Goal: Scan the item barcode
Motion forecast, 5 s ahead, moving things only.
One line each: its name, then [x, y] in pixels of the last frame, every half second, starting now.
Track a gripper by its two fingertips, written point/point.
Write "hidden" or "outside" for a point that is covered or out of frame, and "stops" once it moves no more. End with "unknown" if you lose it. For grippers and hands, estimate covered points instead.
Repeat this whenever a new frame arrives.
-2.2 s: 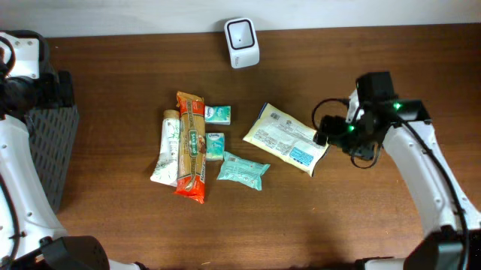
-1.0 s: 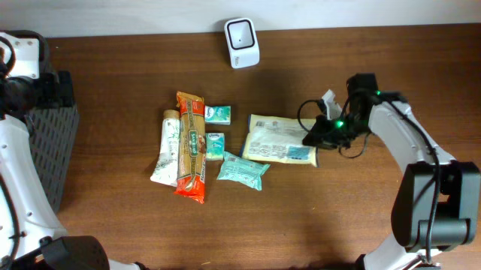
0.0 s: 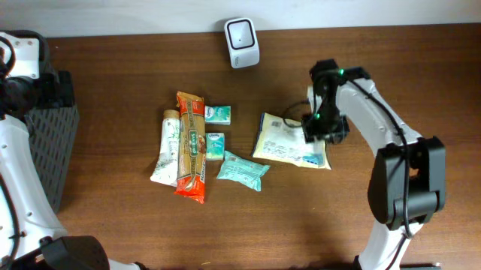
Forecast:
pale yellow flat pouch: [292, 142] [293, 143] [295, 144] [297, 144] [307, 134] [328, 119] [328, 115] [327, 96] [323, 69] [274, 20] [235, 6]
right gripper: [307, 140]/[314, 143] [290, 134]/[298, 138] [273, 129]/[281, 133] [256, 130]/[266, 134] [252, 151]/[270, 152] [305, 142]/[314, 141] [328, 126]/[333, 129] [328, 113]/[332, 118] [324, 96]/[326, 103] [278, 36]/[283, 40] [246, 7]/[251, 9]

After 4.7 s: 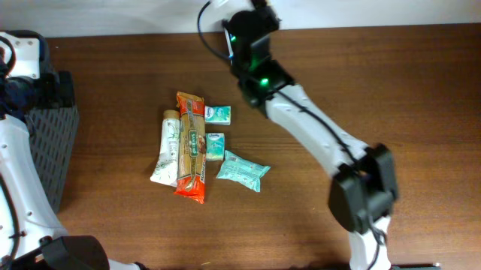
pale yellow flat pouch: [244, 2] [229, 9] [286, 44] [379, 93] [377, 145] stops
teal wet wipes pack: [243, 170] [243, 170] [243, 170] [243, 170] [243, 170] [243, 170] [254, 147] [265, 124] [267, 72] [257, 16] [247, 6]
right gripper: [254, 5]/[260, 6] [240, 8]/[245, 11] [295, 48]/[299, 52] [385, 107]/[389, 111] [375, 129]/[383, 133] [262, 159]/[269, 165] [272, 135]/[278, 141] [282, 111]/[286, 117] [275, 67]/[278, 75] [257, 18]/[261, 23] [242, 4]/[249, 7]

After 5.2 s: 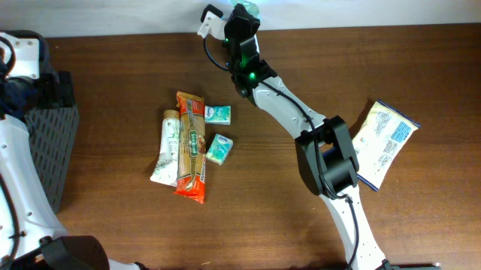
teal wet wipes pack: [245, 9] hidden [365, 140] stops
small teal tissue pack: [219, 149] [219, 149] [219, 149] [219, 149] [219, 150] [225, 152] [249, 160] [249, 158] [247, 127] [245, 112] [228, 37]
right gripper: [238, 5]/[245, 9] [239, 2]/[247, 2] [336, 92]/[342, 95] [331, 131]/[340, 137] [260, 136]/[272, 143] [207, 145]/[223, 151] [225, 162]/[247, 161] [246, 159]/[253, 162] [247, 130]/[252, 133] [244, 115]/[250, 119] [232, 38]/[239, 38]

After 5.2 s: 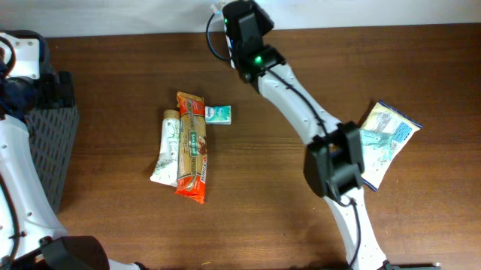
small teal tissue pack: [222, 8] [271, 39] [319, 71] [361, 103] [380, 122] stops
small teal tissue pack: [217, 115] [217, 115] [217, 115] [217, 115] [219, 119] [224, 131] [228, 140] [227, 143] [236, 145] [242, 146] [242, 147]
right gripper: [227, 8]/[234, 6] [271, 40]/[280, 39] [315, 72]/[325, 72] [353, 105]/[366, 109] [343, 129]/[360, 135] [275, 131]/[289, 135] [224, 133]/[236, 137] [219, 137]/[234, 138] [230, 140]/[242, 140] [245, 138]/[251, 139] [247, 143]/[253, 144]

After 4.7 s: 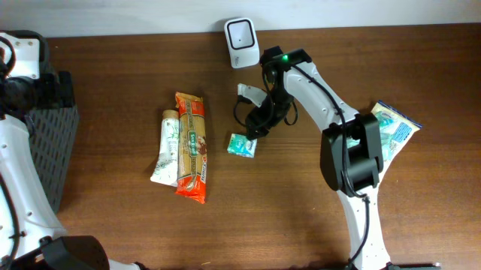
small teal tissue pack: [242, 146] [242, 148] [249, 109] [253, 86] hidden hidden hidden [284, 60] [316, 92] [339, 115] [339, 115]
right gripper: [247, 137]/[253, 137] [247, 147]/[253, 148] [254, 110]/[261, 116] [258, 89]/[265, 97] [252, 81]/[259, 86] [239, 38]/[246, 40] [243, 24]/[250, 25] [272, 47]/[278, 58] [312, 88]/[322, 99] [337, 94]/[361, 101] [241, 136]/[262, 135]

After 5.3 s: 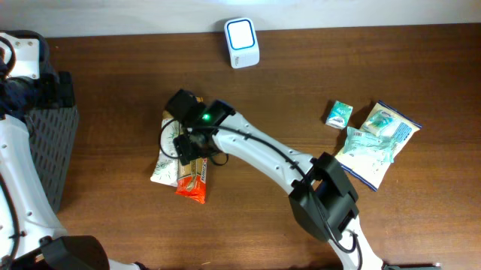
orange spaghetti packet: [192, 147] [192, 147] [218, 147] [224, 146] [222, 146] [222, 147] [223, 145] [225, 141] [226, 141] [228, 120] [232, 100]
right gripper: [183, 160]/[203, 155] [185, 166]/[203, 163] [227, 156]/[233, 157] [242, 152]/[260, 152] [213, 160]/[238, 150] [216, 172]/[241, 164] [226, 166]/[241, 160] [231, 165]/[245, 158] [232, 168]/[247, 161] [235, 157]/[247, 155] [238, 145]/[247, 148]

